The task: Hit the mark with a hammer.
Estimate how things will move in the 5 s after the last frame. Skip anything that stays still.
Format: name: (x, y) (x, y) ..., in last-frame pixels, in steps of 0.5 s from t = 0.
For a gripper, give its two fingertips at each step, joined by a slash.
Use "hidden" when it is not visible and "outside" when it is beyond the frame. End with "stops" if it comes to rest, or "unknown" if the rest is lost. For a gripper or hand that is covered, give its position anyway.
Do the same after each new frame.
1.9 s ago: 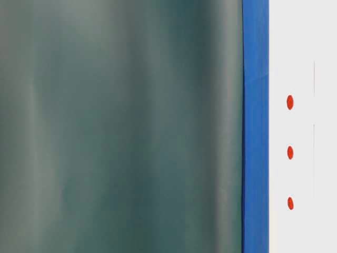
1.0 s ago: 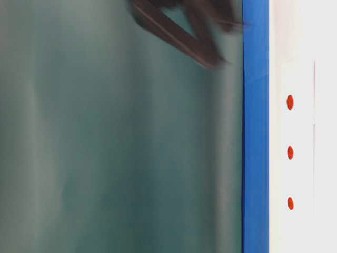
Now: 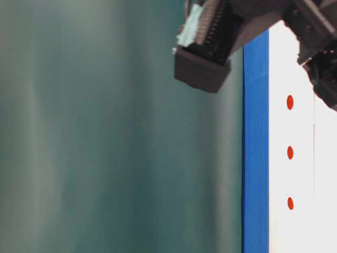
wooden mallet: hidden hidden (333, 154) (232, 184) (199, 171) (168, 174) (128, 176) (121, 177) stops
right gripper: outside outside (335, 147)/(335, 153) (252, 143)/(241, 144) (212, 149)/(206, 151) (184, 156)/(173, 154) (145, 163)/(120, 163) (137, 164)/(110, 163) (138, 164)/(111, 163) (139, 165)/(112, 165) (137, 166)/(110, 166)

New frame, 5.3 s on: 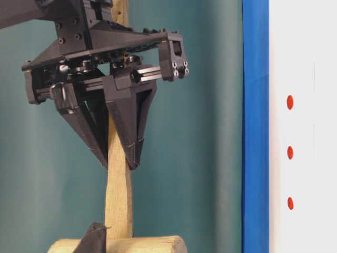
wooden mallet: (119, 179) (120, 179) (126, 179) (136, 178) (139, 178) (139, 179) (140, 178) (143, 174) (148, 166) (152, 158) (162, 148)
right gripper: (134, 168)/(107, 168) (136, 168)/(108, 168) (157, 164)/(105, 170) (149, 146)/(118, 150) (169, 130)/(151, 136) (171, 129)/(159, 134) (169, 130)/(162, 133) (171, 126)/(165, 128) (176, 114)/(170, 117) (180, 103)/(174, 106) (185, 103)/(180, 105)
left gripper: (102, 227)/(96, 224) (109, 222)/(102, 221) (113, 224)/(106, 222) (128, 227)/(121, 225) (135, 231)/(124, 224) (136, 233)/(125, 224) (133, 235)/(125, 219) (129, 238)/(124, 213) outside outside outside

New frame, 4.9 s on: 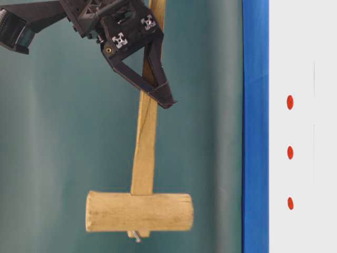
wooden mallet: (145, 148) (227, 148) (240, 145) (245, 125) (250, 106) (223, 96) (157, 76) (197, 57) (228, 59) (205, 83) (191, 118)
right gripper: (171, 104)/(166, 106) (240, 97)/(234, 98) (263, 93)/(258, 95) (274, 70)/(269, 73) (285, 47)/(279, 50) (255, 36)/(249, 40) (187, 17)/(181, 20) outside (236, 0)/(231, 1) (229, 24)/(224, 25) (216, 66)/(210, 68)

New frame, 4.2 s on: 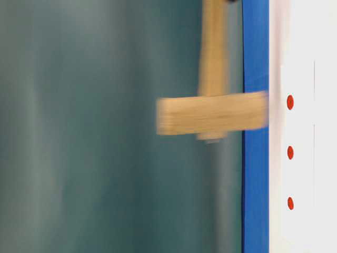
wooden mallet: (213, 63) (199, 99) (185, 134) (171, 169) (171, 169) (171, 168) (172, 167) (172, 166) (195, 171) (187, 175) (174, 179)
right gripper: (236, 0)/(231, 1) (223, 43)/(218, 44) (210, 85)/(204, 87) (197, 127)/(191, 130) (198, 127)/(192, 130) (198, 126)/(192, 129) (199, 126)/(193, 128) (199, 126)/(193, 128) (196, 130)/(182, 131) (195, 132)/(176, 135) (193, 133)/(172, 139)
left gripper: outside outside outside outside outside outside (169, 210)/(160, 202) (167, 207)/(159, 200) (183, 213)/(175, 206) (182, 218)/(164, 210) (178, 224)/(149, 215)

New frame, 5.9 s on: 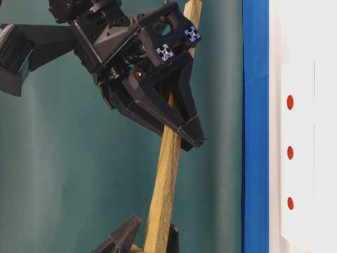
wooden mallet: (165, 182) (162, 183) (171, 166) (179, 148) (195, 141) (224, 150) (280, 169) (336, 190) hidden hidden hidden
right gripper: (201, 144)/(187, 149) (199, 145)/(185, 150) (200, 116)/(188, 122) (202, 88)/(190, 94) (215, 67)/(203, 75) (248, 60)/(233, 70) (296, 68)/(286, 80) (336, 87)/(336, 98) outside outside outside

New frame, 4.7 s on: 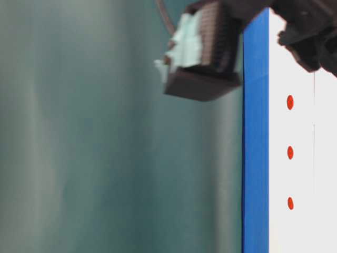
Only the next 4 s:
right gripper: outside outside (335, 67)/(301, 95) (249, 95)/(223, 96) (191, 72)/(174, 78) (134, 8)/(128, 11) outside outside outside

